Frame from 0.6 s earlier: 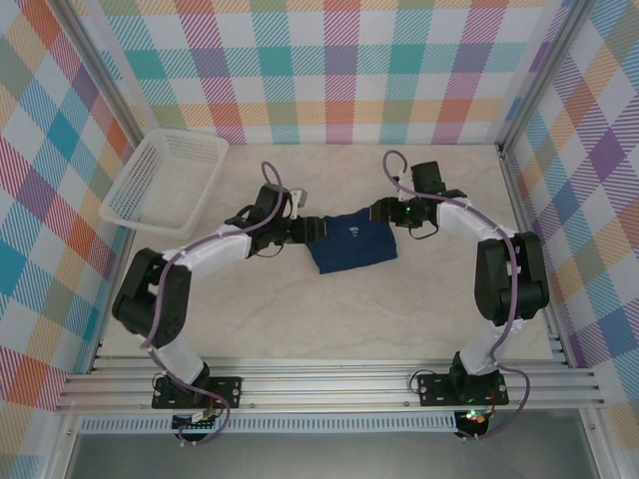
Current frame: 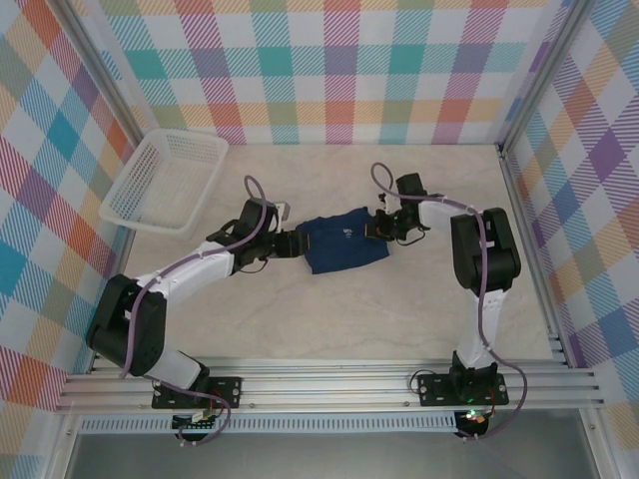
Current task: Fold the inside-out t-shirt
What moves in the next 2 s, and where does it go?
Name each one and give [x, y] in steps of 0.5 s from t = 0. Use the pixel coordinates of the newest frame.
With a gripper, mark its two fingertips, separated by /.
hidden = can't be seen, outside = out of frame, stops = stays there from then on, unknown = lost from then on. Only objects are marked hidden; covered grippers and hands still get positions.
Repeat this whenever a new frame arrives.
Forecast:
navy blue t-shirt: [344, 241] [399, 204] [431, 183] stops
robot's left gripper: [285, 242]/[303, 242] [271, 244]/[291, 243] [255, 247]/[279, 246] [191, 245]/[228, 235] [194, 242]/[228, 236]
robot's right gripper: [368, 234]/[370, 234] [431, 175]/[432, 175] [446, 173]/[465, 171] [418, 221]/[454, 222] [423, 231]/[457, 232]

